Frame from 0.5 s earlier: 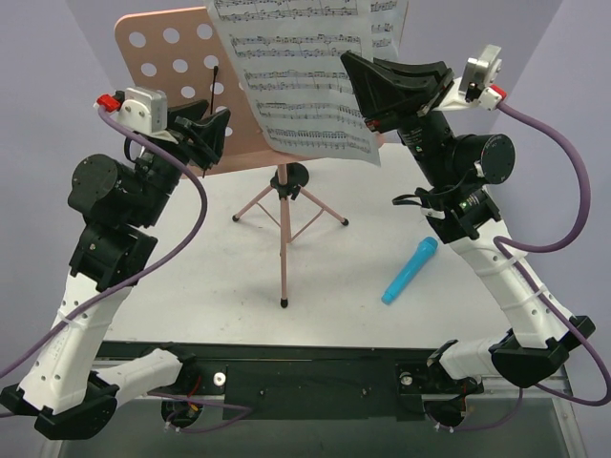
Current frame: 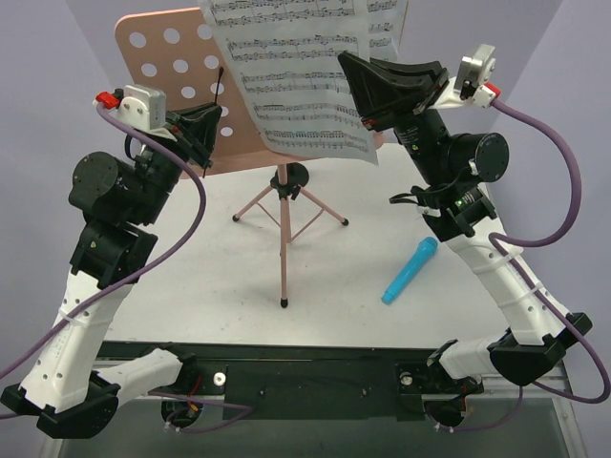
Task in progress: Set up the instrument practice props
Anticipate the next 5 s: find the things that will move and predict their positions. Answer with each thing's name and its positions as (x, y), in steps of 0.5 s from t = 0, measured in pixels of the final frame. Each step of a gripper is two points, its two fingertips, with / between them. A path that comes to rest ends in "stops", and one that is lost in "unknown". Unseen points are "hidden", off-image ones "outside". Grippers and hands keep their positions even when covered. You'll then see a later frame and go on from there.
loose sheet music page: (301, 63) (293, 61) (285, 59) (267, 62) (251, 61) (228, 64) (214, 67) (208, 65) (199, 68) stops
black wire page holder: (213, 122) (214, 126) (215, 130) (212, 130) (209, 129) (206, 129) (204, 128) stops
second sheet music page: (330, 59) (332, 59) (333, 58) (329, 58) (324, 57) (321, 56) stops
robot's left gripper: (216, 104)/(219, 105) (215, 106)/(216, 106) (220, 112)/(220, 112) (218, 112)/(219, 113) (214, 112)/(214, 112) (210, 110)/(210, 111) (209, 110)/(209, 110) (206, 110)/(207, 110) (202, 109)/(202, 109) (197, 107)/(203, 110) (187, 103)/(199, 109)
robot's right gripper: (342, 52)/(345, 49) (336, 48)/(339, 45) (331, 45)/(334, 42) (315, 44)/(317, 43) (300, 44)/(302, 42) (270, 54)/(272, 52) (259, 58)/(261, 56) (250, 60)/(252, 58) (241, 60)/(243, 58) (238, 62)/(240, 60) (238, 66)/(242, 61)

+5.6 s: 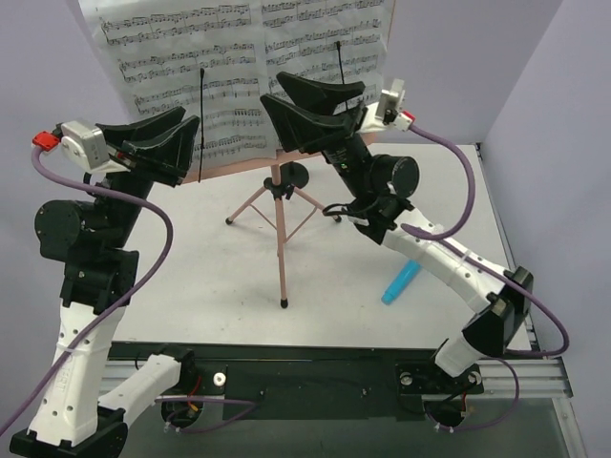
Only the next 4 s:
robot's left gripper: (180, 107)/(195, 114) (155, 159)/(174, 169) (194, 223)/(216, 230) (197, 241)/(225, 243) (200, 250)/(229, 252) (201, 243)/(230, 244) stops
robot's right gripper: (264, 94)/(279, 73) (345, 179)/(365, 148) (356, 240)/(386, 215) (361, 263)/(393, 253) (363, 265)/(398, 261) stops

